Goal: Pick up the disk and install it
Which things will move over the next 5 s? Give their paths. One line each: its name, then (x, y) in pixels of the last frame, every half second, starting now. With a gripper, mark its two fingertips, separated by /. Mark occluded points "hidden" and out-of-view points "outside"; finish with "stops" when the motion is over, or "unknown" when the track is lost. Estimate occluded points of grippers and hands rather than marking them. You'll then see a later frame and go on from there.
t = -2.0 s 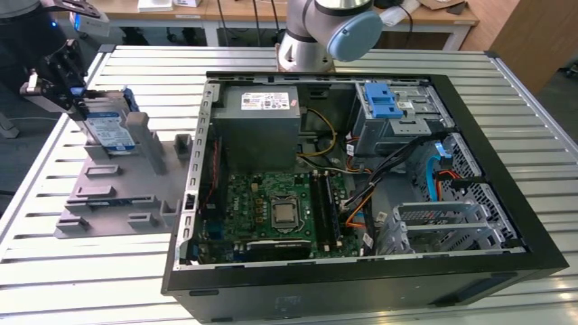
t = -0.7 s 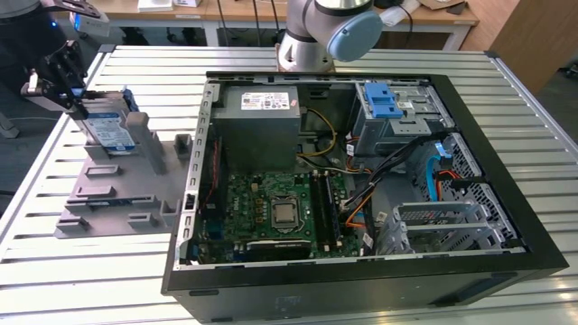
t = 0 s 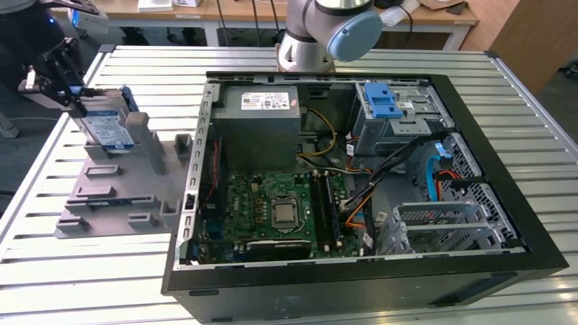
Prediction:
hard drive in blue caddy: (109, 124) (108, 121) (106, 120) (106, 119) (105, 118) (104, 117) (103, 116) stops
gripper: (86, 106)/(80, 117) (84, 103)/(78, 114) (83, 102)/(77, 113) (83, 102)/(77, 113) (82, 101)/(76, 112) (81, 99)/(75, 110) (80, 97)/(74, 108) stops

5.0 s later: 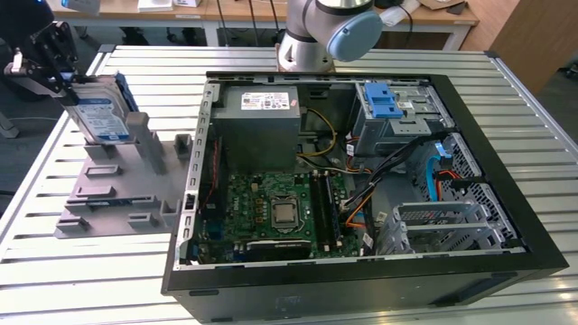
hard drive in blue caddy: (100, 113) (100, 112) (99, 110) (97, 108) (96, 105) (95, 103) (94, 102) (93, 99) (91, 97) (89, 94) (87, 91)
gripper: (78, 94)/(72, 105) (77, 93)/(71, 104) (76, 92)/(70, 102) (75, 89)/(68, 100) (73, 86)/(67, 97) (72, 84)/(65, 95) (70, 82)/(64, 92) (69, 79)/(62, 90) (67, 76)/(60, 87) (65, 74)/(58, 84) (63, 71)/(56, 81)

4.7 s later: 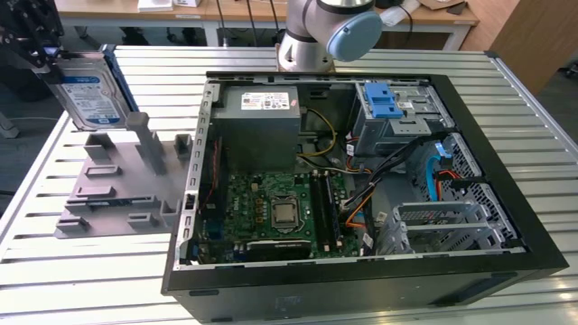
hard drive in blue caddy: (88, 93) (87, 90) (85, 87) (84, 85) (83, 82) (81, 80) (79, 77) (77, 74) (75, 71) (74, 68) (72, 65)
gripper: (64, 72)/(57, 83) (63, 69)/(55, 80) (61, 67)/(54, 78) (59, 64)/(52, 75) (58, 62)/(50, 72) (56, 59)/(48, 70) (54, 56)/(46, 66) (52, 53)/(44, 63) (50, 49)/(42, 60) (48, 46)/(40, 57) (46, 43)/(38, 54)

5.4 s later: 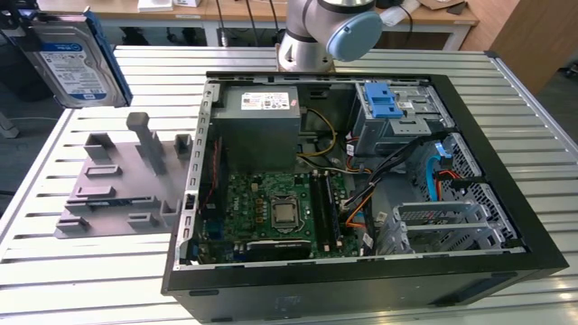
hard drive in blue caddy: (70, 62) (68, 58) (66, 54) (63, 50) (61, 47) (59, 44) (57, 40) (52, 32) (50, 29) (48, 26) (46, 22)
gripper: (44, 40)/(36, 51) (42, 36)/(33, 47) (39, 32)/(30, 43) (37, 28)/(28, 39) (35, 24)/(25, 35) (32, 21)/(23, 31) (30, 17)/(20, 27) (26, 10)/(16, 20) (23, 6)/(13, 17) (21, 3)/(11, 13) outside/(8, 9)

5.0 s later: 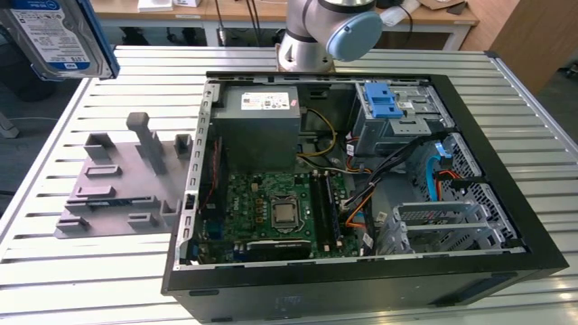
hard drive in blue caddy: (46, 22) (44, 19) (42, 16) (41, 12) (39, 9) (37, 8) (35, 6) (33, 5) stops
gripper: outside/(8, 9) outside/(5, 5) outside/(3, 1) outside outside outside outside outside outside stops

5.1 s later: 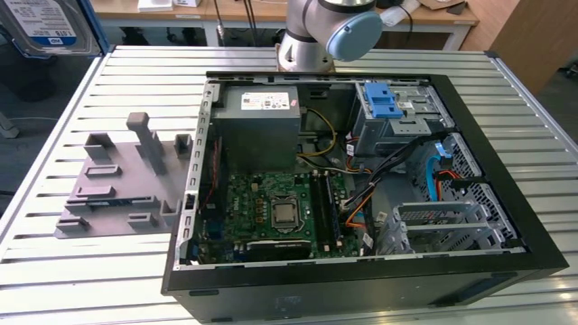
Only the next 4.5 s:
hard drive in blue caddy: (31, 3) (29, 3) (28, 4) (26, 5) (24, 7) (23, 8) (23, 10) (24, 12) (26, 15) (27, 17)

